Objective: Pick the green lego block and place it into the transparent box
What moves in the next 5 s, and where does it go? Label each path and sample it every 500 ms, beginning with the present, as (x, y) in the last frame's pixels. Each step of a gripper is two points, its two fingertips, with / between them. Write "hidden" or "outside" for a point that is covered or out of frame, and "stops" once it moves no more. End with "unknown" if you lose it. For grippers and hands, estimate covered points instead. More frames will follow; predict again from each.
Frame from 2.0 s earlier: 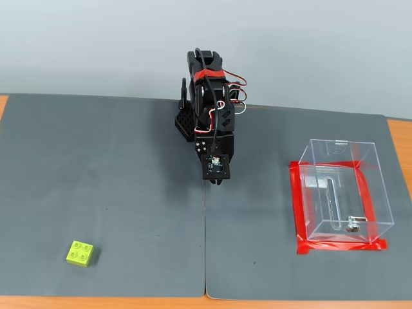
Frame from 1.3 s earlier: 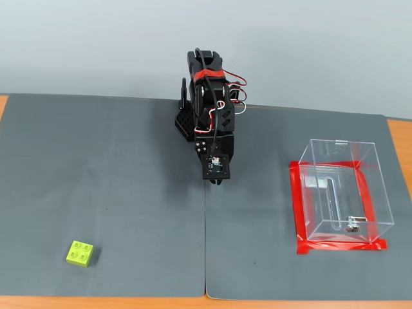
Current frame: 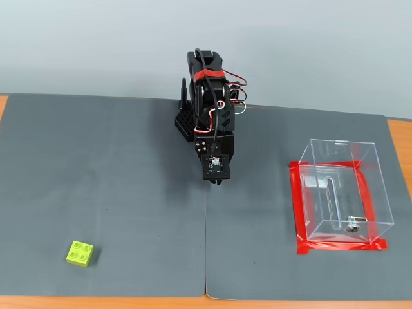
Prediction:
gripper: (214, 185)/(214, 185) (214, 185)/(214, 185) (215, 178)/(215, 178) (175, 196)/(175, 196) (118, 216)/(118, 216) (91, 242)/(91, 242) (84, 251)/(66, 243) (89, 252)/(65, 243) (94, 252)/(66, 241) (98, 253)/(70, 243) (98, 256)/(70, 248)

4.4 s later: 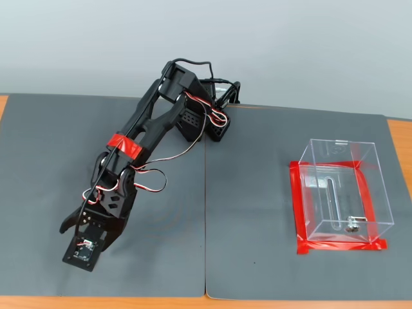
green lego block: hidden hidden (80, 254) (80, 254) (80, 254) (80, 254) (78, 253) (90, 247) (140, 231) (234, 208) (328, 184)
gripper: (97, 253)/(69, 243) (99, 255)/(71, 247) (98, 257)/(70, 250) (96, 260)/(67, 253) (91, 257)/(63, 249) (91, 257)/(75, 253) (91, 257)/(79, 253) (87, 253)/(74, 248) (140, 241)/(125, 237) (260, 230)/(247, 234) (331, 181)/(324, 189)

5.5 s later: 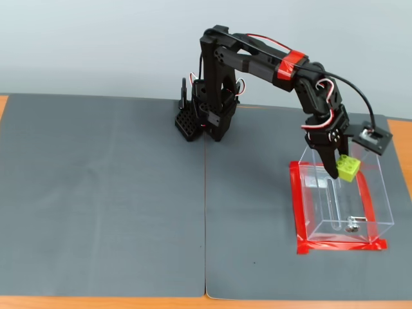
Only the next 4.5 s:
green lego block: (348, 168) (356, 164) (340, 175) (324, 185) (318, 189) stops
gripper: (346, 165)/(342, 174) (355, 161)/(351, 170) (354, 162)/(348, 178) (344, 166)/(343, 167) (274, 155)/(272, 155) (211, 149)/(209, 149) (207, 169)/(206, 169) (214, 189)/(213, 189) (211, 188)/(210, 188) (212, 182)/(211, 182)

